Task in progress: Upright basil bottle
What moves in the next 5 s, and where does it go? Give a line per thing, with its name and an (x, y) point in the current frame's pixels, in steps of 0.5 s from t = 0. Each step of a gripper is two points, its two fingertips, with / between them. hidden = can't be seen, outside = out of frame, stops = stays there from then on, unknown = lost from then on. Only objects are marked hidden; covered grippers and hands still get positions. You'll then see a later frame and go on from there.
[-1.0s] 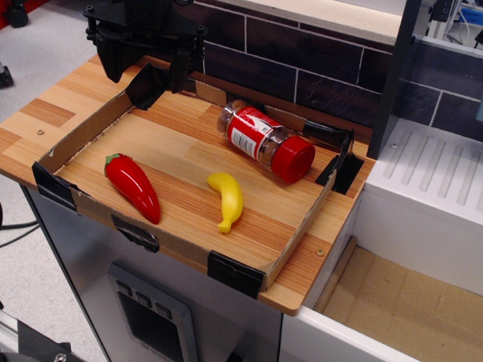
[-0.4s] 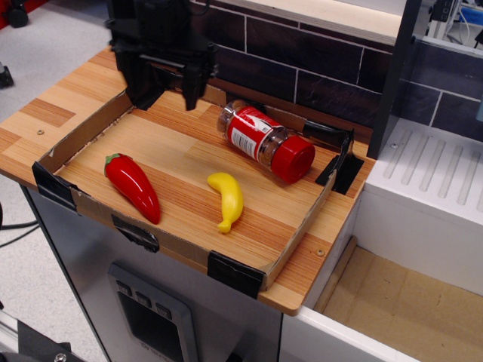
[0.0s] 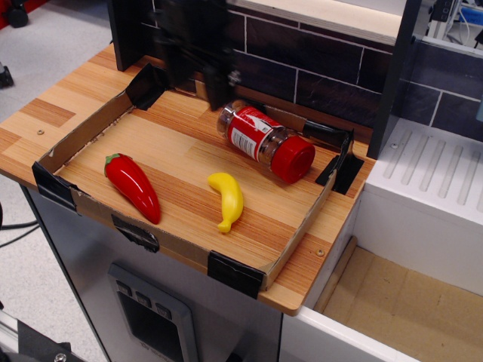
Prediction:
basil bottle with red cap: (266, 141) (266, 141) (266, 141) (266, 141) (266, 141) (266, 141) (265, 141) (263, 143) (260, 146) (258, 127) (282, 125)
black gripper: (177, 87)/(218, 109) (246, 107)/(258, 144) (285, 116)/(261, 150) (300, 118)/(260, 145) (311, 129)/(271, 156) (323, 140)/(282, 167) (328, 152)/(291, 179) (325, 163)/(291, 189) (321, 170)/(289, 196) (317, 126)/(286, 152) (320, 90)/(286, 117)

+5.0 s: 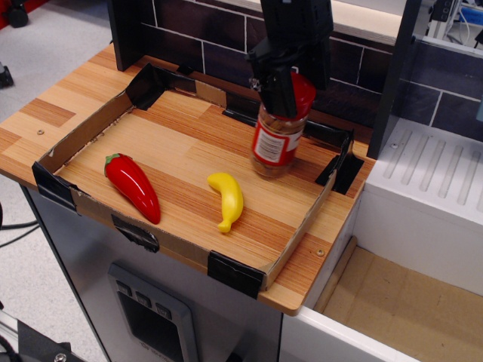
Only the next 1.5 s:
black gripper: (320, 90)/(286, 117) (321, 70)/(290, 98) (323, 49)/(293, 79) (324, 33)/(296, 63)

